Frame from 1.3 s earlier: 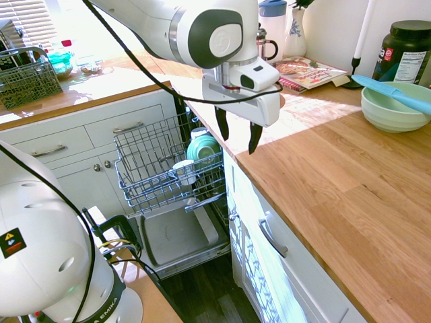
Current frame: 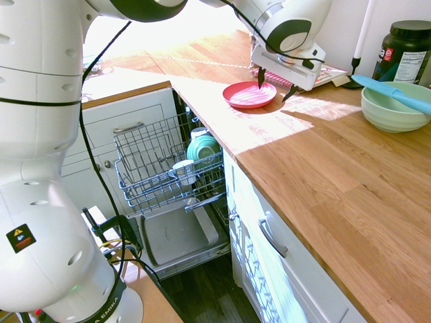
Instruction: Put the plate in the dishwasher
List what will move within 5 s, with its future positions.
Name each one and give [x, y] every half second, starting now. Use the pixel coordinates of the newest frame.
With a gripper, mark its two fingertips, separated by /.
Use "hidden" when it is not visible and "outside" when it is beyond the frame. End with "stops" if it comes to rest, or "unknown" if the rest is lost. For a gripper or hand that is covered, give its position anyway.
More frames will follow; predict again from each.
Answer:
red plate: [249, 94] [247, 94] [245, 94] [244, 93] [242, 89] [207, 86] [168, 108] [157, 125] [152, 136] [147, 140] [144, 153]
robot gripper: [259, 89]/[282, 102] [258, 93]/[276, 103] [257, 97]/[269, 104] [258, 98]/[264, 102] [262, 87]/[266, 89] [225, 74]/[228, 76] [176, 87]/[179, 87] [157, 104]/[160, 102] [153, 116]/[157, 115] [147, 120]/[150, 120] [137, 130]/[145, 128]

